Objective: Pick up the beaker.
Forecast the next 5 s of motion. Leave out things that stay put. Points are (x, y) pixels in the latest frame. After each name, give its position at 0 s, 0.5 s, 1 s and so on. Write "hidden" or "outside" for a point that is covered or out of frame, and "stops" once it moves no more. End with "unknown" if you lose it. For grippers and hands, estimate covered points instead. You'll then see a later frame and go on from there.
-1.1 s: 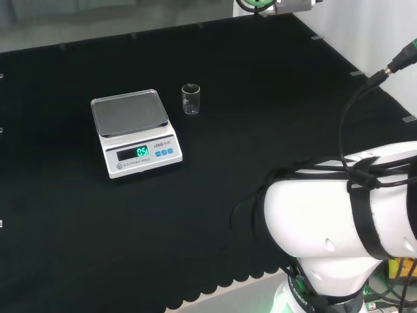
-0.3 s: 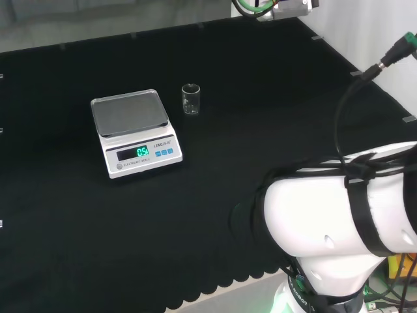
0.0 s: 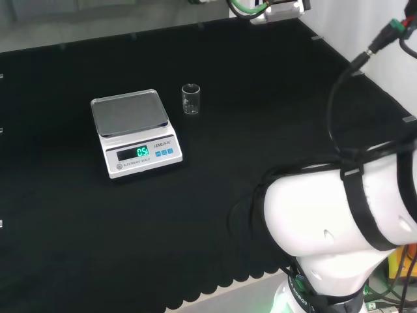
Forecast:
robot's hand: outside outside (188, 13) (185, 24) (178, 35) (173, 60) (171, 72) (176, 76) (189, 78) (184, 81) (180, 86)

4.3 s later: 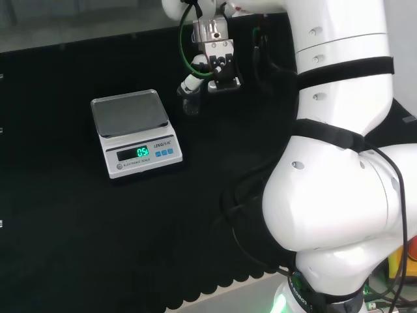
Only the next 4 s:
small clear glass beaker: (191, 99) (191, 99) (191, 99) (191, 99) (192, 101) (194, 104) (190, 93) (184, 83) (177, 74)
robot's hand: (187, 81) (181, 82) (180, 94) (182, 93) (184, 97) (191, 99) (188, 87) (182, 77) (175, 67)

